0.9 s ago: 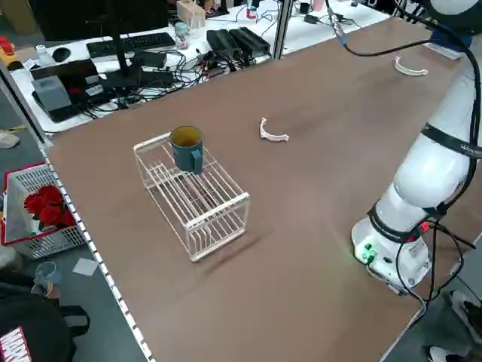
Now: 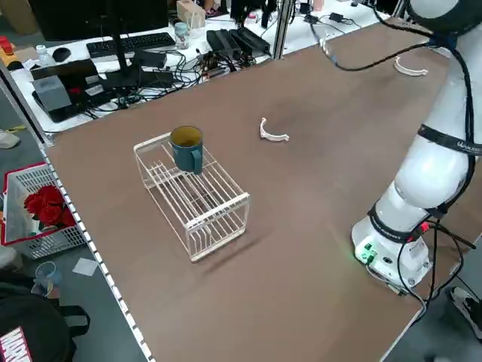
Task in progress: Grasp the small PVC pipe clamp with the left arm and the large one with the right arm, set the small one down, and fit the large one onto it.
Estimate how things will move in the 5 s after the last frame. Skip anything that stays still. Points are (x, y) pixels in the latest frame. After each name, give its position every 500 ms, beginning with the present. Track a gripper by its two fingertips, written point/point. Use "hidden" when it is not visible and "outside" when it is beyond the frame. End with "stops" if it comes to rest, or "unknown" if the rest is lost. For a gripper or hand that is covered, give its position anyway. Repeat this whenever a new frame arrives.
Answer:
small white PVC pipe clamp: (273, 132) (273, 132) (273, 132) (273, 132) (279, 123) (293, 100) (308, 78) (327, 84) (345, 90) (356, 94) (356, 96)
large white PVC pipe clamp: (410, 69) (410, 69) (410, 69) (410, 69) (411, 65) (414, 57) (416, 49) hidden hidden hidden hidden
left gripper: (241, 26)/(265, 27) (246, 64)/(267, 62) (251, 102)/(269, 97) (255, 130)/(270, 124) (264, 129)/(275, 125) (280, 106)/(288, 102) (296, 84)/(300, 80) (316, 90)/(321, 86) (337, 96)/(341, 92) (340, 89)/(346, 85) (319, 62)/(328, 59)
right gripper: outside outside outside (399, 69)/(407, 64) (401, 68)/(406, 64) (403, 61)/(407, 58) (404, 55)/(408, 51) outside outside outside outside

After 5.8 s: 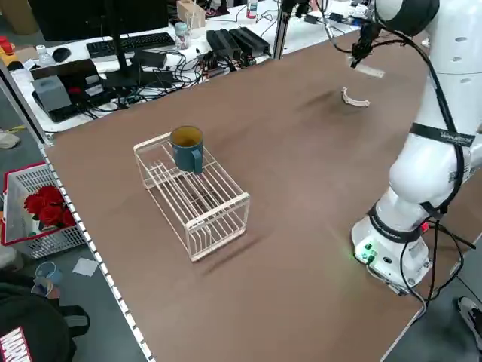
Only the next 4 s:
large white PVC pipe clamp: (365, 68) (358, 86) (354, 95) (354, 96) stops
left gripper: (285, 19)/(300, 17) (281, 18)/(300, 13) (278, 18)/(298, 12) (277, 16)/(296, 10) (276, 11)/(295, 6) (274, 13)/(294, 7) stops
right gripper: (352, 68)/(357, 64) (347, 87)/(351, 84) (344, 96)/(348, 92) (343, 98)/(348, 94) (343, 100)/(347, 95) (347, 80)/(356, 76) (351, 61)/(365, 57) outside outside

